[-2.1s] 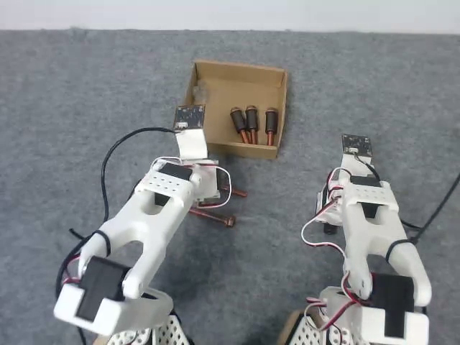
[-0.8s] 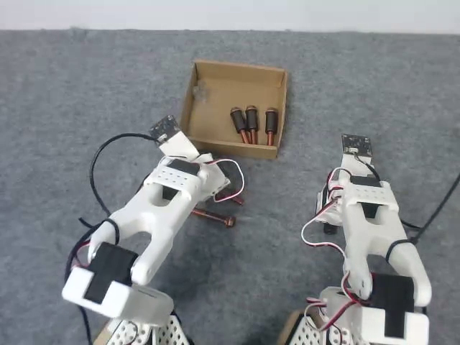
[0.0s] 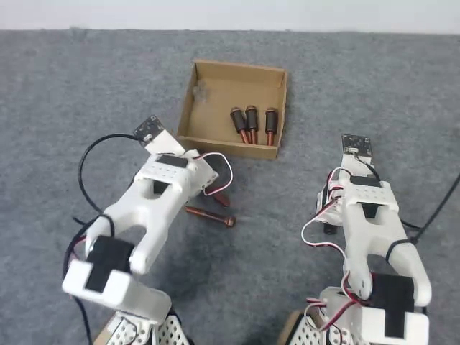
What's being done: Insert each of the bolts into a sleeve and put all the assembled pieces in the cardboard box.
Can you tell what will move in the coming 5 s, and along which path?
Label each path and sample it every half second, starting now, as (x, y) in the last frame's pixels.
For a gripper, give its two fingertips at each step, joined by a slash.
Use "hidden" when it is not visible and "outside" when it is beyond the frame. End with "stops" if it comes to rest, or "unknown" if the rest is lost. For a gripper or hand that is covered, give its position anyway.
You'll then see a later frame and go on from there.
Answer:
copper bolt: (211, 190) (208, 191) (184, 187) (148, 184) (134, 183) (134, 183) (134, 183) (134, 183) (135, 182) (136, 181) (146, 172)
black sleeve: (331, 223) (331, 223) (331, 223) (331, 222) hidden hidden hidden (263, 103) (266, 123) (270, 148) (272, 162)
left gripper: (198, 185)/(207, 178) (197, 183)/(206, 177) (175, 180)/(184, 175) (136, 180)/(144, 173) (121, 180)/(128, 172) (121, 180)/(128, 172) (121, 180)/(128, 172) (121, 180)/(129, 172) (122, 178)/(130, 171) (124, 176)/(131, 169) (134, 166)/(142, 159)
right gripper: (324, 218)/(339, 218) (324, 218)/(339, 218) (324, 218)/(339, 218) (324, 217)/(339, 217) (318, 189)/(332, 189) (291, 148)/(305, 147) (269, 123)/(283, 121) (258, 106)/(273, 103) (259, 122)/(274, 119) (262, 147)/(277, 144) (264, 162)/(280, 158)

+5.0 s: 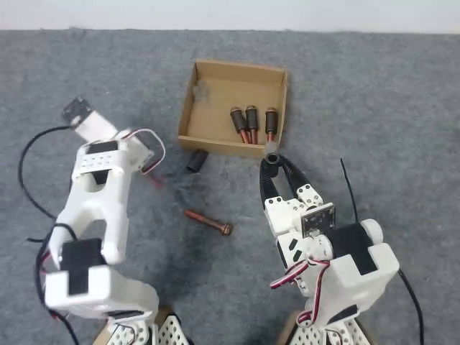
copper bolt: (146, 172) (212, 135) (221, 121) (205, 142) (197, 159) (198, 165) (200, 174) (203, 179) (208, 187) (212, 194) (215, 197)
black sleeve: (272, 162) (268, 165) (249, 173) (228, 185) (210, 203) (209, 203) (209, 203) (210, 203) (213, 201) (216, 200) (217, 199)
left gripper: (134, 166)/(142, 159) (201, 125)/(212, 121) (211, 109)/(225, 109) (192, 129)/(206, 129) (182, 147)/(197, 148) (182, 154)/(198, 155) (186, 163)/(201, 164) (191, 170)/(205, 171) (197, 179)/(211, 179) (201, 185)/(218, 186) (202, 187)/(225, 188)
right gripper: (264, 162)/(280, 158) (261, 164)/(276, 159) (241, 173)/(256, 167) (221, 187)/(234, 179) (204, 206)/(216, 196) (204, 206)/(215, 196) (203, 206)/(215, 196) (204, 206)/(215, 195) (207, 204)/(219, 194) (210, 203)/(221, 192) (211, 202)/(223, 191)

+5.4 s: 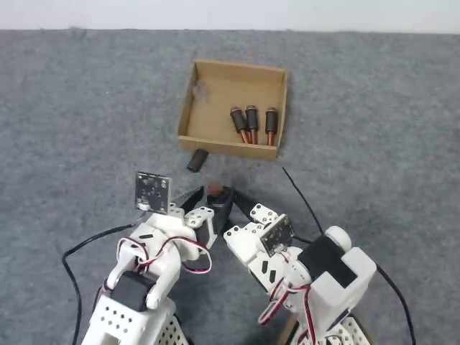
copper bolt: (217, 200) (220, 200) (222, 201) (225, 198) (236, 191) (246, 164) (245, 127) (234, 102) (230, 105) (228, 117) (227, 124)
black sleeve: (218, 198) (221, 198) (223, 197) (225, 194) (236, 187) (246, 160) (244, 122) (233, 96) (228, 99) (227, 111) (226, 119)
left gripper: (203, 188)/(230, 189) (192, 183)/(226, 182) (182, 178)/(221, 175) (154, 177)/(167, 176) (139, 185)/(145, 185) (140, 189)/(146, 189) (144, 191)/(150, 191) stops
right gripper: (213, 201)/(224, 190) (215, 199)/(227, 189) (216, 198)/(229, 188) (218, 195)/(232, 185) (229, 187)/(244, 179) (239, 160)/(254, 154) (237, 122)/(253, 117) (225, 95)/(240, 91) (221, 99)/(235, 95) (220, 113)/(234, 109) (219, 121)/(235, 117)

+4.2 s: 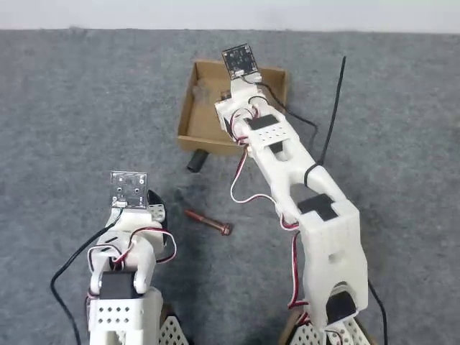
copper bolt: (229, 111) (228, 120) hidden hidden hidden hidden (226, 126) (226, 126) (226, 126) hidden hidden
black sleeve: (228, 106) (226, 115) hidden hidden hidden hidden (225, 121) (225, 121) (225, 121) hidden hidden
right gripper: (221, 106)/(235, 102) (219, 117)/(234, 113) (220, 120)/(236, 117) (219, 121)/(239, 119) (201, 141)/(221, 140) (192, 149)/(212, 149) (187, 157)/(207, 157) (188, 160)/(207, 161) (190, 160)/(205, 162) (208, 166)/(222, 168) (240, 184)/(254, 184)

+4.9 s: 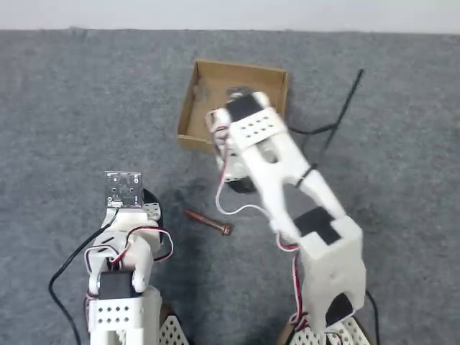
left gripper: (139, 190)/(145, 190) (139, 190)/(145, 190) (139, 190)/(145, 190) (139, 190)/(145, 190) (139, 190)/(145, 190) (139, 190)/(145, 190) (135, 187)/(141, 187) (146, 189)/(152, 189) (179, 196)/(185, 197) (208, 229)/(214, 232) (216, 230)/(223, 232)
right gripper: (235, 181)/(249, 181) (261, 194)/(274, 194) (286, 208)/(300, 208) (307, 218)/(321, 218) (307, 220)/(321, 220) (308, 220)/(322, 220) (319, 219)/(332, 220) (326, 217)/(340, 220) stops

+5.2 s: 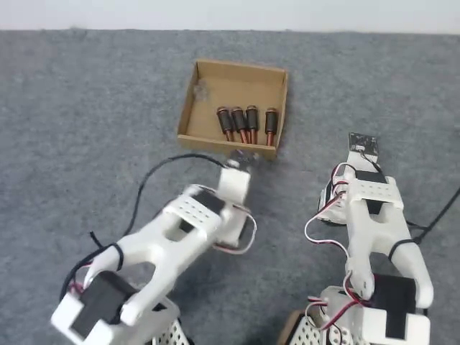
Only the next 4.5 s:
copper bolt: hidden (208, 202) hidden hidden hidden hidden hidden hidden hidden (187, 195)
left gripper: (218, 225)/(225, 226) (201, 198)/(218, 198) (202, 197)/(217, 202) (202, 195)/(217, 206) (202, 193)/(216, 207) (202, 190)/(214, 200) (203, 186)/(212, 193) (196, 185)/(205, 189) (187, 184)/(197, 186) (182, 183)/(192, 183)

